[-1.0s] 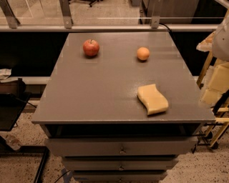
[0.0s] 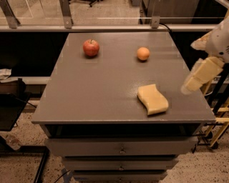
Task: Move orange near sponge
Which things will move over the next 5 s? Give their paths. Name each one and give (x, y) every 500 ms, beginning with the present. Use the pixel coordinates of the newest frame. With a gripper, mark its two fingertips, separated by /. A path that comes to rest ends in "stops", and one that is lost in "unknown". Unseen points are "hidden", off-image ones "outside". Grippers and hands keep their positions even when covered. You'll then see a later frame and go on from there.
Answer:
orange: (143, 54) (143, 54) (143, 54) (143, 54) (143, 54) (143, 54) (143, 54) (143, 54) (143, 53) (147, 52) (155, 52)
robot gripper: (184, 91)/(192, 45) (169, 80)/(181, 43) (162, 75)/(177, 42) (157, 71)/(174, 41) (151, 68)/(170, 39) (146, 65)/(166, 38) (142, 64)/(160, 40) (138, 63)/(155, 41) (138, 58)/(146, 47) (142, 56)/(149, 46) (150, 56)/(156, 46)

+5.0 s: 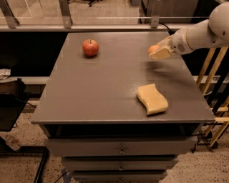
orange: (155, 52) (169, 58) (176, 65) (176, 71) (171, 78) (167, 84) (161, 88) (158, 90) (157, 90) (157, 90) (159, 90)
yellow sponge: (152, 99) (152, 99) (152, 99) (152, 99) (152, 99) (152, 99) (150, 101) (147, 102) (146, 102) (146, 103) (145, 106)
robot gripper: (150, 56)/(156, 46) (165, 63)/(170, 51) (172, 70)/(176, 58) (173, 77)/(175, 64) (170, 84)/(170, 70) (166, 90)/(165, 75) (160, 95)/(159, 80) (158, 96)/(155, 81) (157, 96)/(155, 81) (159, 99)/(154, 78) (165, 108)/(156, 69)

